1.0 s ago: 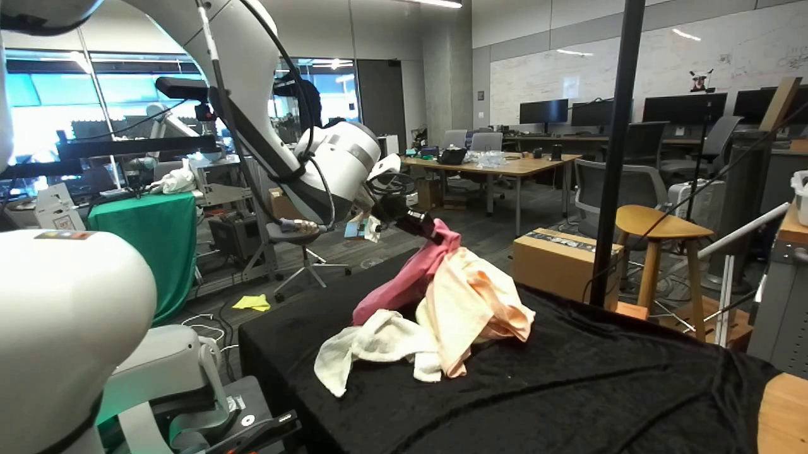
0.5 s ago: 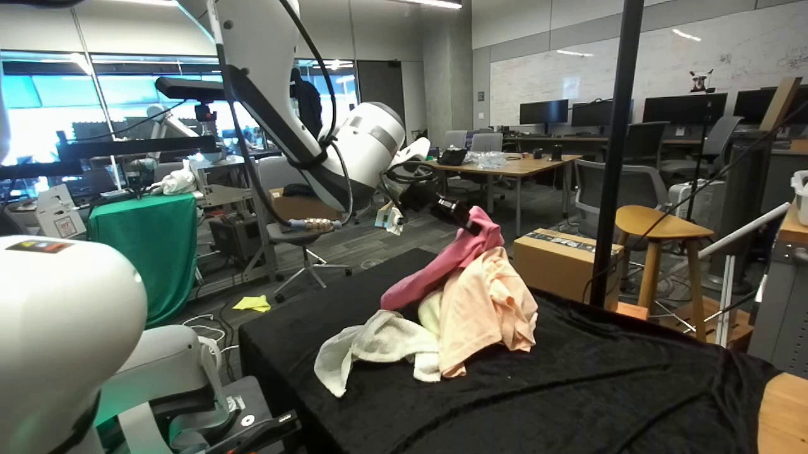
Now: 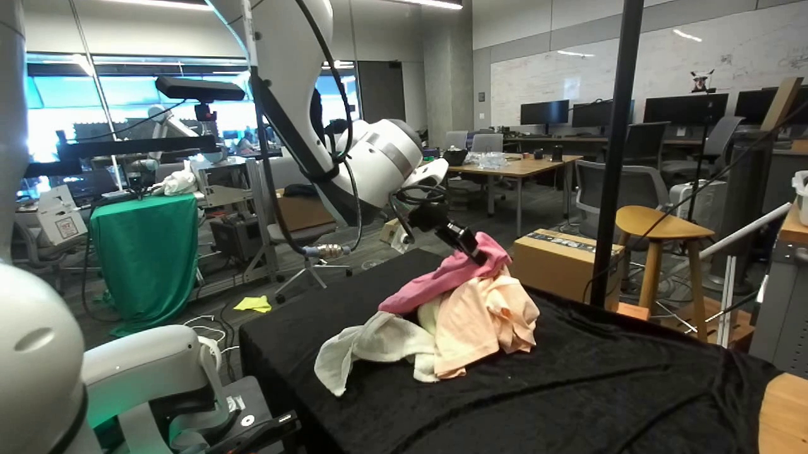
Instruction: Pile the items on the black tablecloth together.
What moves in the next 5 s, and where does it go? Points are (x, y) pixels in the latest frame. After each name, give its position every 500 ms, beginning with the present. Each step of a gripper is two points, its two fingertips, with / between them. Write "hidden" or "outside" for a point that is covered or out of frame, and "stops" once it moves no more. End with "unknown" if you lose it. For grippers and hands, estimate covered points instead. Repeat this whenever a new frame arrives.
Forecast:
gripper: (483, 260)/(479, 259) (477, 273)/(461, 267) (470, 247)/(445, 237) (451, 231)/(420, 222) (435, 247)/(399, 238) (412, 289)/(379, 275) (399, 323)/(370, 304) (397, 337)/(372, 314) (398, 343)/(371, 320) (384, 343)/(367, 328) (373, 338)/(370, 335)

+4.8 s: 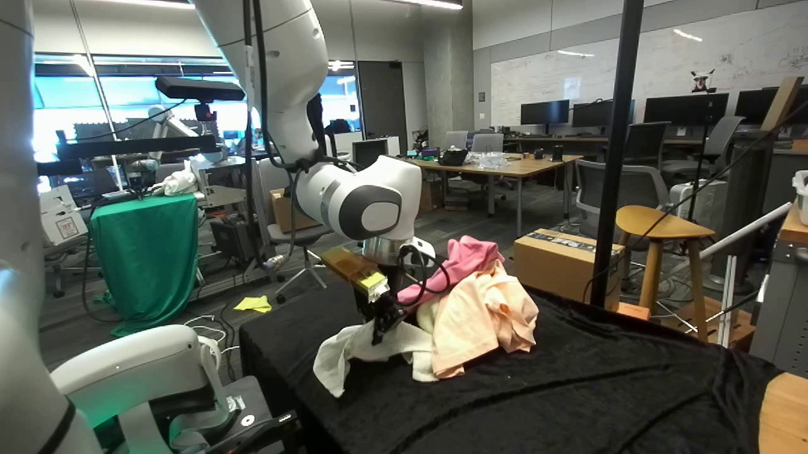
off-white towel: (375, 348) (377, 336) (399, 299) (419, 274) (435, 275) (450, 276) (457, 275) stops
gripper: (377, 342)/(369, 336) (372, 320)/(368, 317) (396, 275)/(392, 272) (435, 222)/(431, 220) (456, 215)/(452, 213) (457, 252)/(454, 250) (459, 260)/(447, 252) (473, 232)/(444, 218) (450, 202)/(419, 190) (402, 169)/(369, 157) (382, 177)/(348, 163)

